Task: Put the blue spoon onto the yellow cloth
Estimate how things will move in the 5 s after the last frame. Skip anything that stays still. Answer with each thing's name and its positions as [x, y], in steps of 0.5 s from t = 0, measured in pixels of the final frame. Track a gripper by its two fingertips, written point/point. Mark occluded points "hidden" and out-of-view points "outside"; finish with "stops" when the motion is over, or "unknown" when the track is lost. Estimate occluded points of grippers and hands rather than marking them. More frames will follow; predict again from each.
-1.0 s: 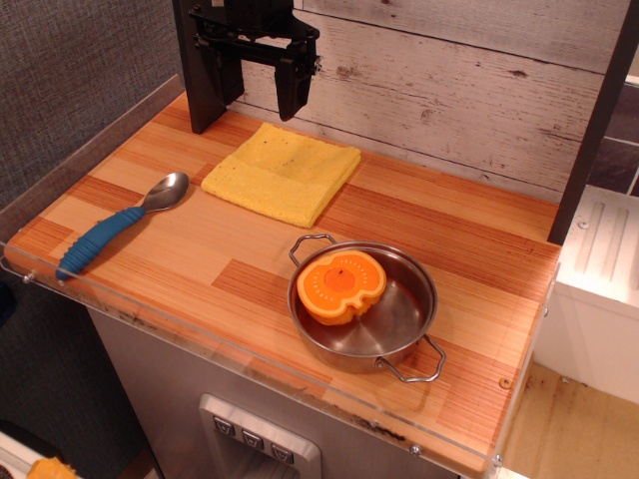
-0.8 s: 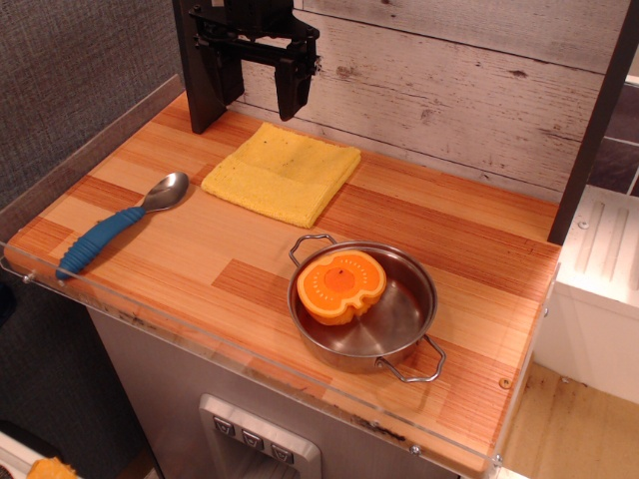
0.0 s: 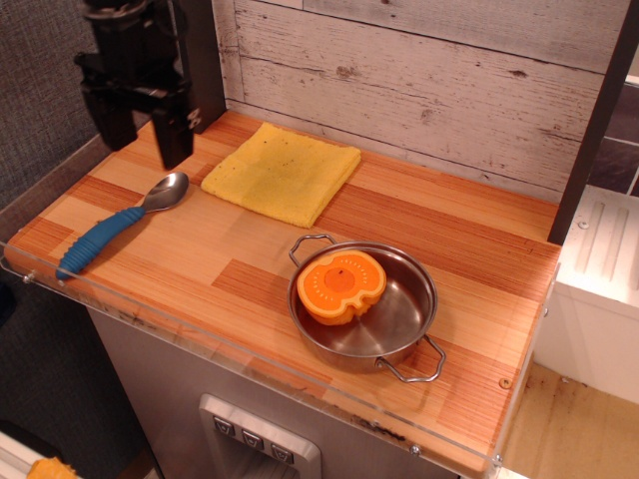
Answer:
blue-handled spoon: [122, 222] [122, 222] [122, 222] [122, 222] [122, 222] [131, 208] [178, 148] [241, 148] [275, 163] [277, 165] [279, 168]
black robot gripper: [119, 148]/[175, 166] [84, 183]/[135, 208] [80, 221]/[128, 249] [80, 232]/[120, 255] [88, 239]/[115, 254] [98, 226]/[125, 241] [147, 166]/[177, 180] [210, 169]/[241, 180] [247, 184]/[277, 193] [242, 174]/[282, 187] [232, 159]/[289, 177]

